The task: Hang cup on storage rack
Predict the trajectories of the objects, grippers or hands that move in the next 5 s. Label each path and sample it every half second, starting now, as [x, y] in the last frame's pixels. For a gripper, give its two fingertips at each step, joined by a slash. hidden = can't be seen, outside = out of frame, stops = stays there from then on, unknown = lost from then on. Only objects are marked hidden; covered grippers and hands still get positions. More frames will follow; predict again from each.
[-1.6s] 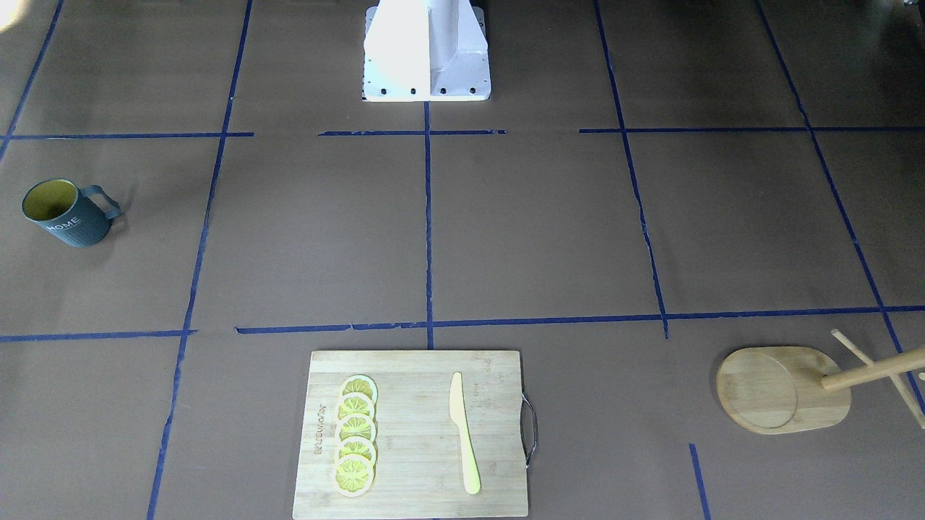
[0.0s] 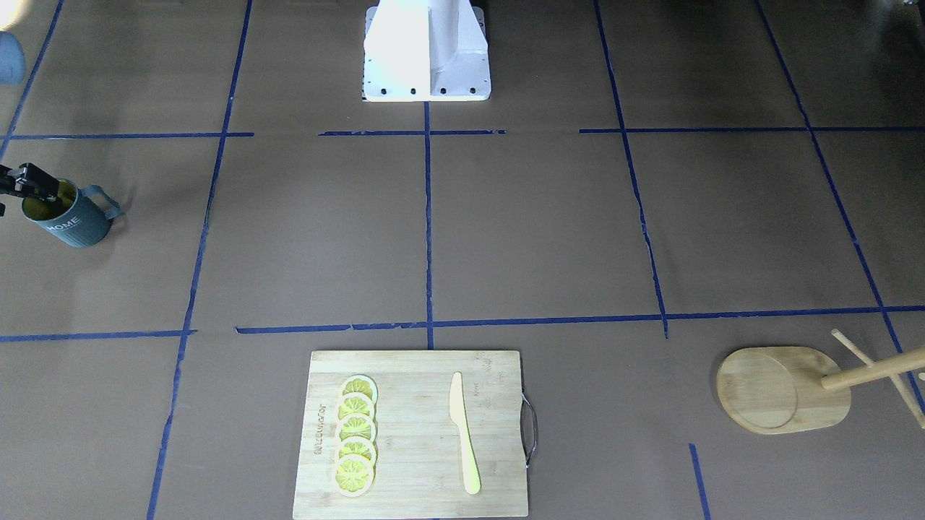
blue mug with yellow interior: [69, 212] [71, 214] [100, 215] [190, 216] [281, 216] [364, 217] [413, 214] [438, 213] stops
robot's right gripper: [56, 202]/[3, 208] [58, 215]/[29, 218] [49, 216]/[47, 217] [122, 212]/[120, 213] [252, 226]/[249, 227] [349, 232]/[347, 233] [407, 227]/[405, 228] [418, 219]/[414, 221] [432, 205]/[408, 219] [423, 180]/[371, 203] [276, 234]/[213, 250]

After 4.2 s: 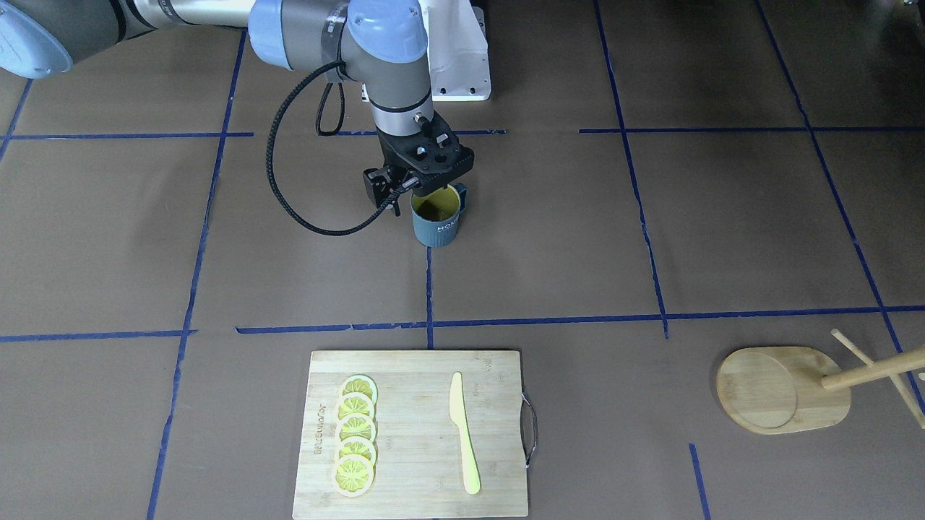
robot's left gripper: outside outside outside outside outside outside outside outside/[879, 209] [757, 239]/[716, 203] [630, 228]/[600, 186] [535, 211]/[509, 173]
robot's right gripper: [438, 186]/[397, 210] [368, 202]/[310, 221] [179, 252]/[112, 270] outside outside outside outside outside outside outside outside

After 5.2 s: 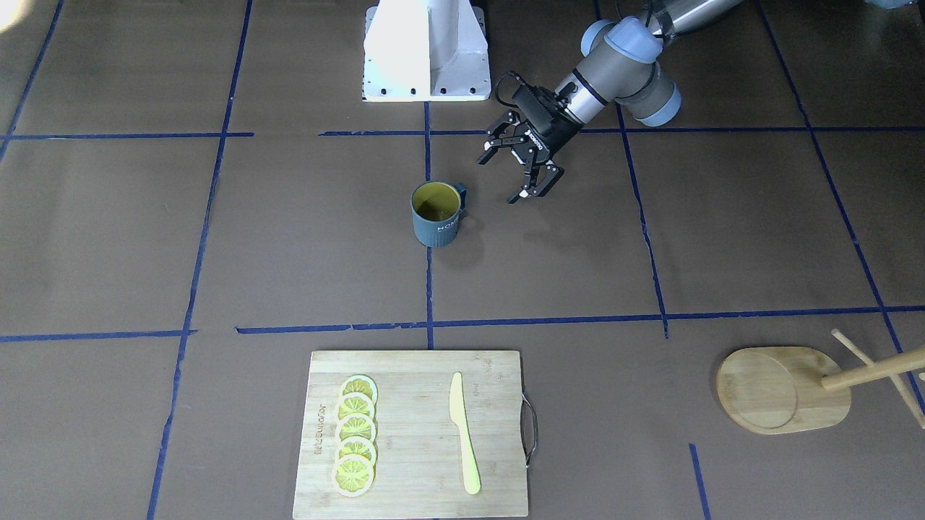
blue mug with yellow interior: [438, 214] [437, 214] [436, 214] [435, 214] [454, 220] [475, 228] [495, 235] [603, 272] [729, 316] [787, 342] [845, 369]
robot's left gripper: [507, 202]/[480, 166] [470, 207]/[442, 173] [466, 214]/[439, 183] [457, 214]/[435, 189] [442, 202]/[435, 195] [438, 197]/[431, 189] [470, 209]/[462, 199] [548, 237]/[547, 229] [707, 277]/[721, 273] [845, 324]/[866, 323] [881, 346]/[902, 346]

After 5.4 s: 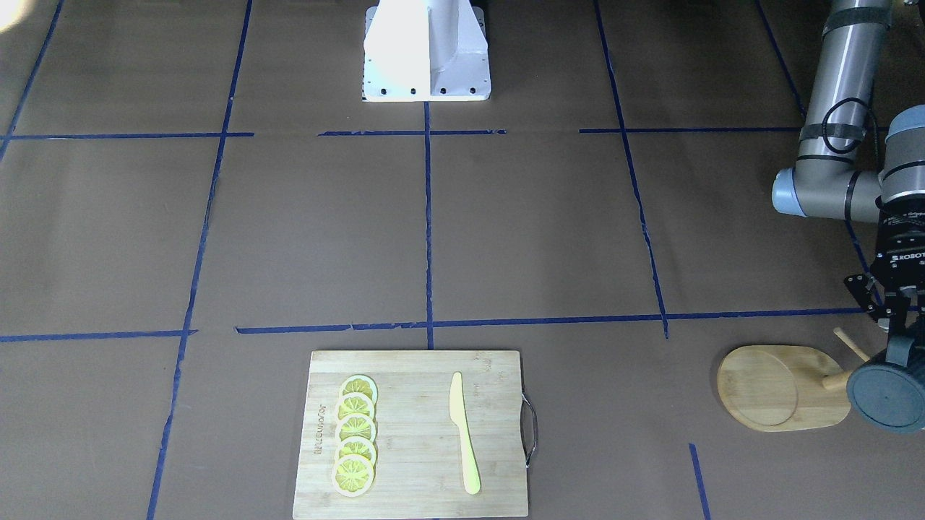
robot's left gripper: [894, 353]/[915, 354] [906, 348]/outside [909, 338]/outside [884, 332]/outside [880, 310]/outside [899, 249]/outside [859, 221]/[898, 190] [854, 239]/[831, 210] outside/[872, 236] outside outside

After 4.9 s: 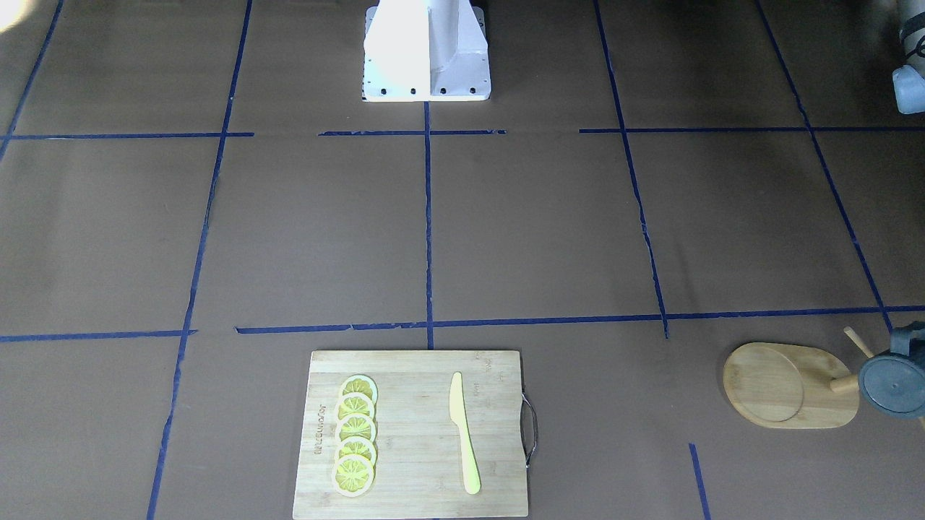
robot's left gripper: outside outside outside outside outside outside outside outside stops

